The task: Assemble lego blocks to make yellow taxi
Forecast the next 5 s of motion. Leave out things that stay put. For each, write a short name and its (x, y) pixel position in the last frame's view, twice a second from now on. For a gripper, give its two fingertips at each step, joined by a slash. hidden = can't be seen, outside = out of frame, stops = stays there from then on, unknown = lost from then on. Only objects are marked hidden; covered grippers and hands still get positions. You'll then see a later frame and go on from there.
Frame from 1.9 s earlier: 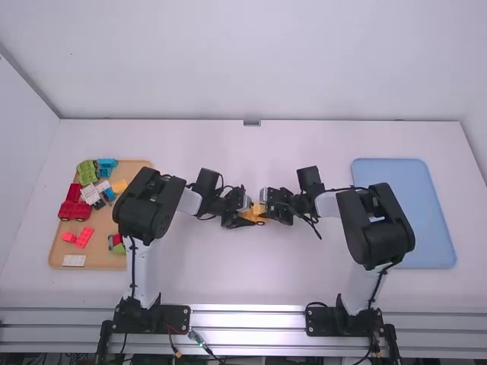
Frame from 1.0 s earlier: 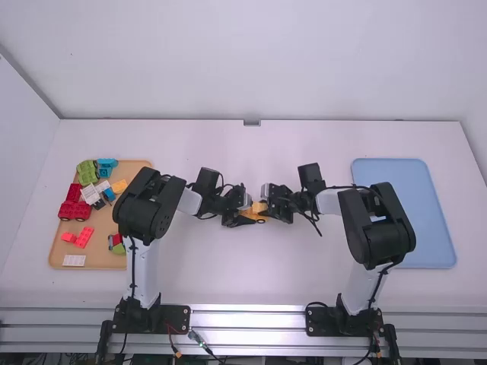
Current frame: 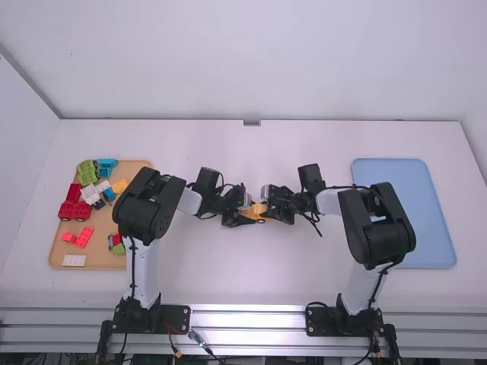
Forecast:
robot's right gripper: (260, 214)/(261, 206) (260, 214)/(261, 206) (260, 216)/(261, 204) (260, 212)/(260, 205) (259, 213)/(260, 205) (255, 216)/(256, 197) (259, 205)/(259, 205) (256, 209)/(256, 209) (256, 210)/(256, 210) (255, 208)/(255, 208) (254, 203)/(256, 175)

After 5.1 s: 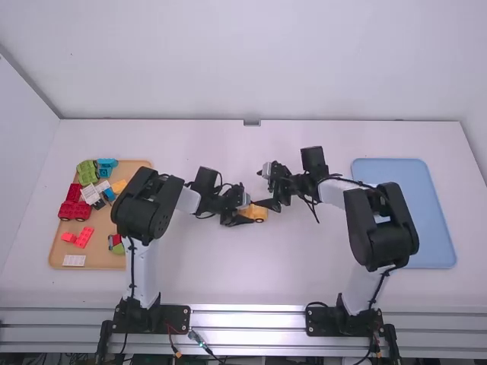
robot's left gripper: (253, 205)/(253, 221) (253, 199)/(253, 226) (239, 194)/(243, 221) (168, 156)/(192, 176) (89, 165)/(124, 166) (93, 158)/(119, 172) (107, 167)/(116, 184) (106, 173)/(113, 188) (112, 177)/(119, 192) (115, 180)/(121, 193) (119, 184)/(123, 194)
robot's right gripper: (254, 203)/(257, 174) (257, 195)/(265, 170) (258, 194)/(266, 169) (258, 192)/(267, 167) (259, 188)/(269, 164) (258, 184)/(269, 160) stops

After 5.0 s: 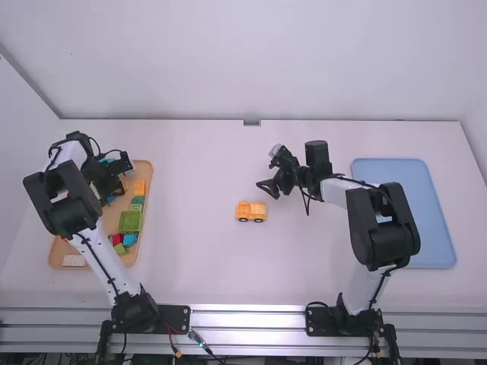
small yellow lego brick: (119, 186) (120, 185) (123, 180) (132, 158) (154, 148) (176, 147) (197, 147) (223, 154) (235, 157) stops
robot's left gripper: (119, 184)/(123, 194) (118, 186)/(121, 193) (121, 186)/(123, 192) (128, 160)/(132, 165) (155, 147)/(157, 153) (175, 156)/(178, 162) (211, 148)/(213, 156) (232, 151)/(231, 159) (239, 159)/(238, 168) stops
robot's right gripper: (257, 184)/(270, 163) (257, 184)/(270, 163) (257, 184)/(270, 163) (253, 175)/(267, 154) (242, 172)/(254, 148) (243, 171)/(255, 147) (241, 170)/(249, 141) (246, 167)/(249, 142) (238, 170)/(238, 148) (238, 167)/(238, 149) (232, 166)/(233, 151)

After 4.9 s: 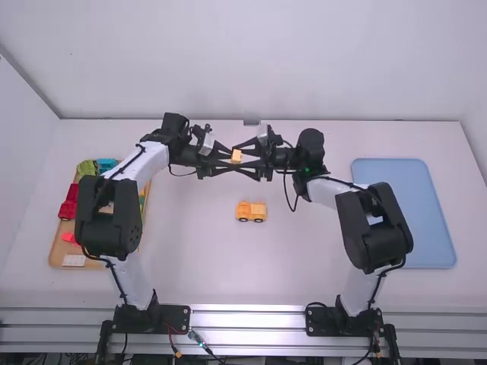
small yellow lego brick: (236, 157) (237, 156) (237, 155) (237, 154) (237, 153) (237, 155) (237, 162) (236, 169) (236, 175) hidden hidden
robot's left gripper: (240, 157)/(238, 166) (240, 157)/(238, 166) (240, 158)/(239, 167) (240, 154)/(239, 163) (240, 153)/(239, 162) (241, 147)/(239, 169) (226, 147)/(234, 171) (174, 130)/(201, 144) (113, 152)/(148, 150) (99, 166)/(134, 158) (92, 173)/(125, 159)
robot's right gripper: (233, 167)/(234, 151) (232, 165)/(233, 151) (233, 165)/(234, 152) (236, 162)/(237, 150) (235, 161)/(236, 150) (234, 160)/(235, 151) (246, 155)/(249, 149) (240, 167)/(245, 161) (229, 181)/(232, 173) (216, 206)/(216, 198) (215, 211)/(216, 203)

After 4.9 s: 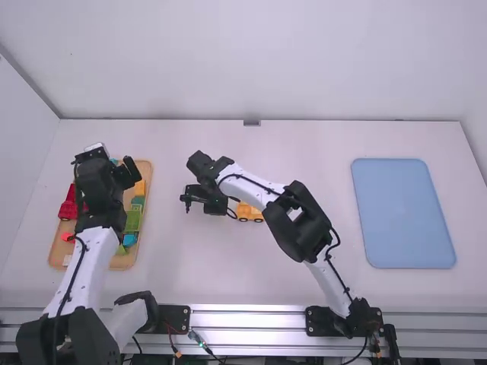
robot's left gripper: (93, 172)/(126, 159) (91, 174)/(124, 159) (91, 174)/(124, 160) (103, 168)/(137, 159) (127, 165)/(159, 165) (151, 158)/(180, 165) (161, 163)/(188, 174) (204, 179)/(215, 203) (214, 191)/(217, 218) (218, 199)/(219, 218) (217, 203)/(219, 221)
robot's right gripper: (214, 212)/(215, 204) (213, 210)/(214, 202) (215, 212)/(216, 203) (211, 219)/(213, 193) (225, 185)/(233, 161) (227, 167)/(242, 144) (247, 166)/(269, 142) (277, 176)/(304, 161) stops

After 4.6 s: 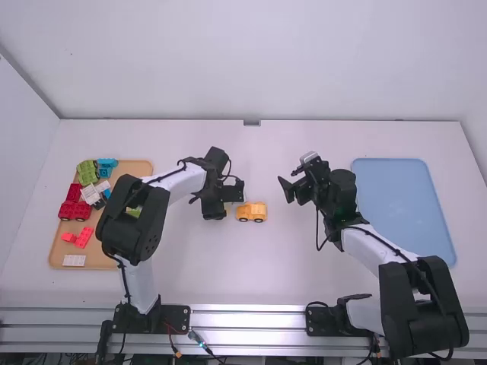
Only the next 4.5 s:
small yellow lego brick: (220, 209) (219, 209) (219, 209) (220, 206) (222, 200) (226, 180) (215, 206) (213, 212) stops
robot's left gripper: (218, 199)/(220, 218) (217, 204)/(219, 221) (218, 204)/(220, 217) (218, 209)/(219, 216) (212, 205)/(216, 211) (214, 201)/(220, 204) (210, 207)/(217, 204) (209, 219)/(212, 211) (213, 215)/(213, 205) (210, 225)/(212, 198)

